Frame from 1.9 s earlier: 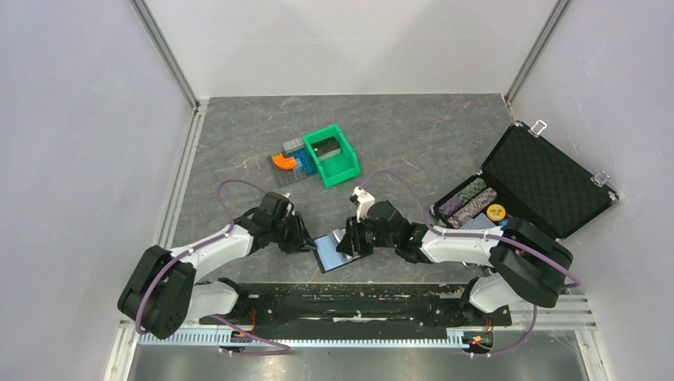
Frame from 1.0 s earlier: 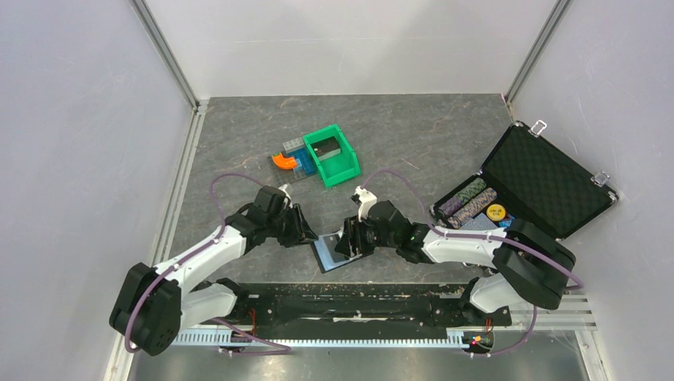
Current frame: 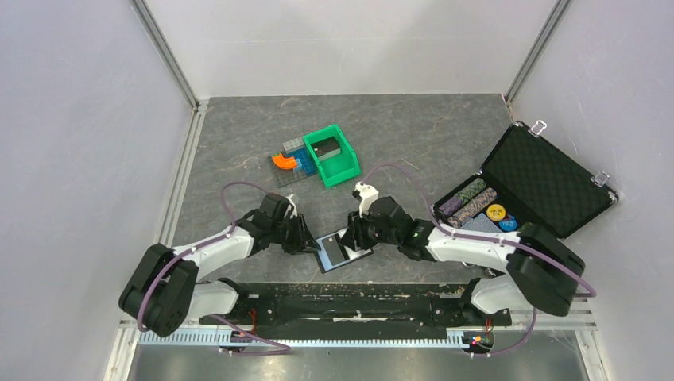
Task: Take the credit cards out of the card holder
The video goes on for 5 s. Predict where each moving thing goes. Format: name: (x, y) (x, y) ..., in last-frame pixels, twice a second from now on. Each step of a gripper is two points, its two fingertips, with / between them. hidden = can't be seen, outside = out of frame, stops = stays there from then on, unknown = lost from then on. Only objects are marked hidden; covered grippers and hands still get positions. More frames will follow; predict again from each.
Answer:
black credit card: (334, 249) (334, 249) (334, 249) (334, 249) (338, 248) (350, 243) (352, 244) (354, 245) (352, 251) (350, 249) (348, 232)
robot's left gripper: (316, 249)/(319, 248) (318, 250)/(320, 250) (318, 250)/(320, 250) (318, 251)/(320, 250) (318, 251)/(320, 250) (317, 250)/(321, 249) (318, 234)/(325, 232) (327, 224)/(333, 224) (341, 237)/(346, 240) stops
robot's right gripper: (341, 240)/(347, 237) (341, 248)/(346, 245) (342, 250)/(347, 248) (344, 251)/(346, 250) (348, 250)/(348, 250) (357, 244)/(357, 244) (363, 240)/(363, 240) (363, 245)/(363, 245) (362, 253)/(362, 253) (362, 254)/(362, 254) (362, 252)/(363, 249)

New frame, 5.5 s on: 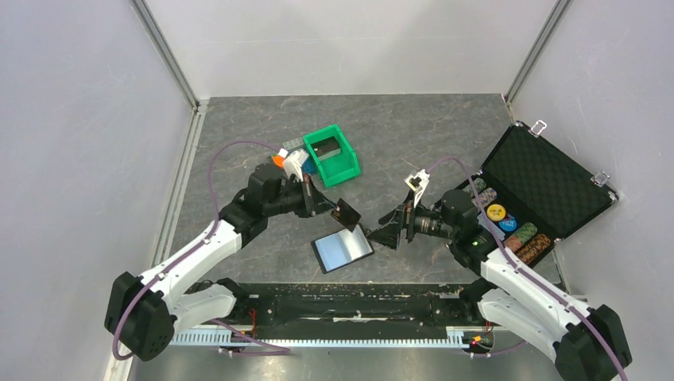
black credit card: (345, 215) (330, 168) (317, 125) (324, 138) (324, 138) (325, 140) stops
robot's left gripper: (336, 205)/(336, 205) (306, 151)/(306, 151) (311, 123)/(311, 123) (315, 132)/(315, 132) (315, 132)/(315, 132) (315, 135)/(315, 135) (316, 140)/(316, 140) (316, 142)/(317, 140) (309, 140)/(315, 134) (306, 145)/(326, 137) (314, 187)/(335, 186)
robot's right gripper: (367, 236)/(378, 221) (371, 229)/(386, 216) (370, 229)/(386, 218) (369, 228)/(386, 218) (369, 227)/(386, 217) (369, 226)/(386, 217) (370, 225)/(387, 216) (371, 224)/(388, 215) (371, 221)/(388, 213) (377, 216)/(397, 205) (392, 198)/(417, 187)

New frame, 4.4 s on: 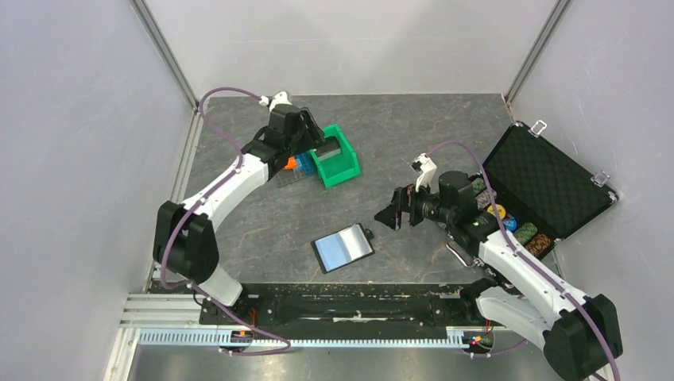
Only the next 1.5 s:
robot's left gripper: (306, 142)/(323, 134) (315, 183)/(336, 181) (305, 196)/(324, 200) (305, 197)/(324, 201)
robot's right gripper: (375, 216)/(394, 206) (391, 199)/(416, 188) (398, 199)/(424, 191) (400, 198)/(426, 191)

